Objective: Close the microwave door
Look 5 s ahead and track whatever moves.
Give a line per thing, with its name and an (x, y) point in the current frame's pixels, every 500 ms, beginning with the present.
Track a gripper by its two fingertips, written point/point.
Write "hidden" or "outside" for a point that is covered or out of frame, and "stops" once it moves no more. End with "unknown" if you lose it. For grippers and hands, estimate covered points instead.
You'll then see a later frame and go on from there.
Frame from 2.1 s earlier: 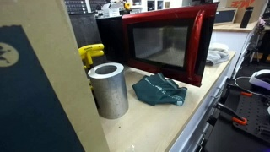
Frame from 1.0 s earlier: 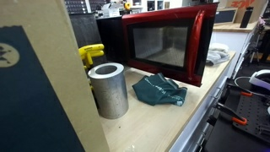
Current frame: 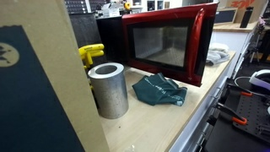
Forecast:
red microwave door: (167, 44) (167, 44) (167, 44) (167, 44) (168, 43) (169, 43) (169, 41) (168, 39) (165, 38) (160, 37) (158, 37)
gripper: outside outside (146, 0)/outside (153, 14)/(148, 9) (170, 23)/(171, 24) (182, 25)/(182, 25) (185, 23)/(185, 23) (188, 23)/(188, 23) (188, 24)/(188, 25) (189, 23)/(189, 23) (183, 21)/(183, 21)

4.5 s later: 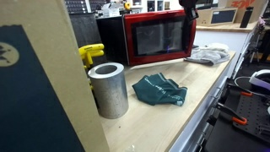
red microwave door: (160, 37) (158, 37) (157, 37) (157, 37) (156, 37) (156, 37) (154, 37) (152, 37) (149, 37) stops
gripper: (190, 24)/(190, 24) (183, 21)/(183, 21) (182, 18)/(182, 18) (179, 21)/(179, 21) (178, 23)/(179, 23) (179, 21)/(179, 21) (176, 19)/(176, 19) (167, 19)/(167, 19) (160, 18)/(160, 18) (154, 24)/(158, 29) (162, 18)/(171, 28)

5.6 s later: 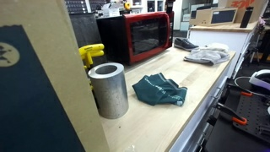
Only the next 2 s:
gripper: (167, 5)/(169, 13) (168, 9)/(161, 16) (169, 1)/(158, 5) outside outside

